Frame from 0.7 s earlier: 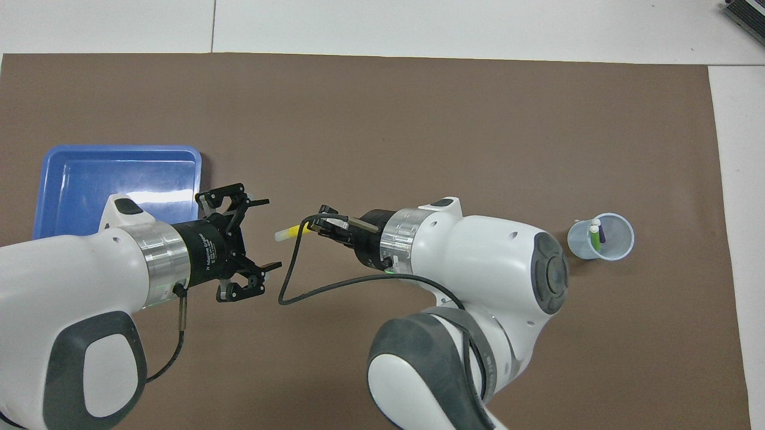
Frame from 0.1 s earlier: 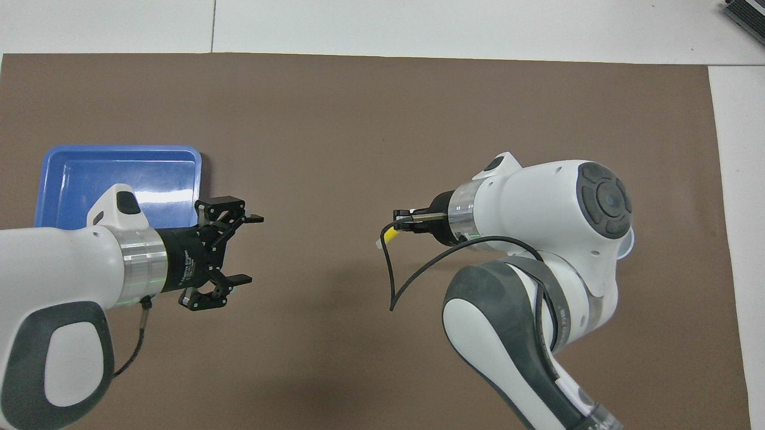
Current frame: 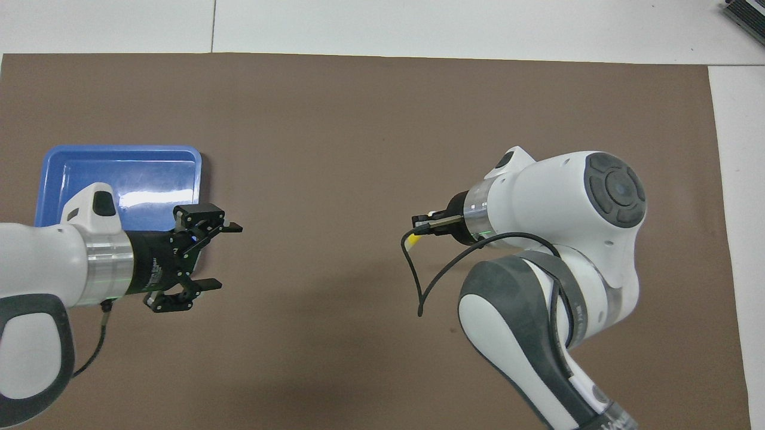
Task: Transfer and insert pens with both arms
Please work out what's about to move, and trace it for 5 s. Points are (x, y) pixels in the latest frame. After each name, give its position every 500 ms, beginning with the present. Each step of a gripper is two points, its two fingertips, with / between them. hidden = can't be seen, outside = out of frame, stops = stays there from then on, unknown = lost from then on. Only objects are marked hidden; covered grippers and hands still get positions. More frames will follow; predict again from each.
yellow pen with white cap: (416, 238) hidden hidden hidden hidden hidden hidden (601, 248) stops
robot's left gripper: (234, 228)/(215, 280) (149, 273)/(106, 301) (75, 278)/(20, 281) (53, 249)/outside (56, 248)/outside (86, 222)/(22, 219) (87, 202)/(22, 197) stops
robot's right gripper: (432, 227)/(423, 228) (567, 225)/(559, 231) (615, 219)/(608, 227) (612, 221)/(606, 229) (619, 206)/(591, 242) (586, 210)/(553, 244) (568, 215)/(532, 244) (564, 219)/(523, 246) (630, 207)/(581, 238) (676, 211)/(619, 243) (680, 215)/(619, 241)

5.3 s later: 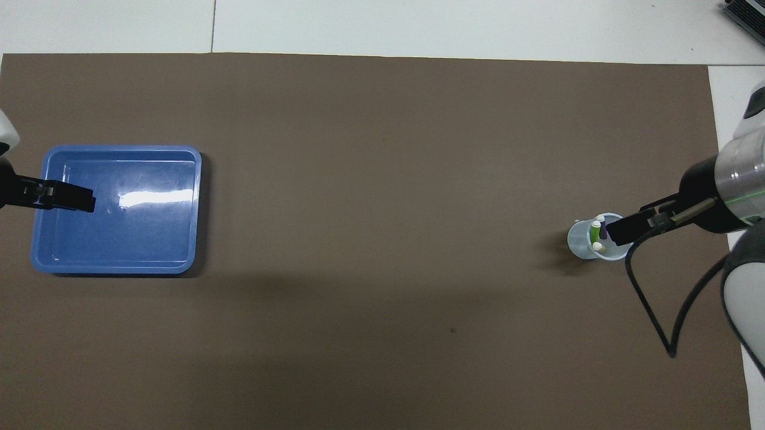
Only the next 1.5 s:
robot's right gripper: (674, 207)/(614, 232) (661, 199)/(603, 223) stops

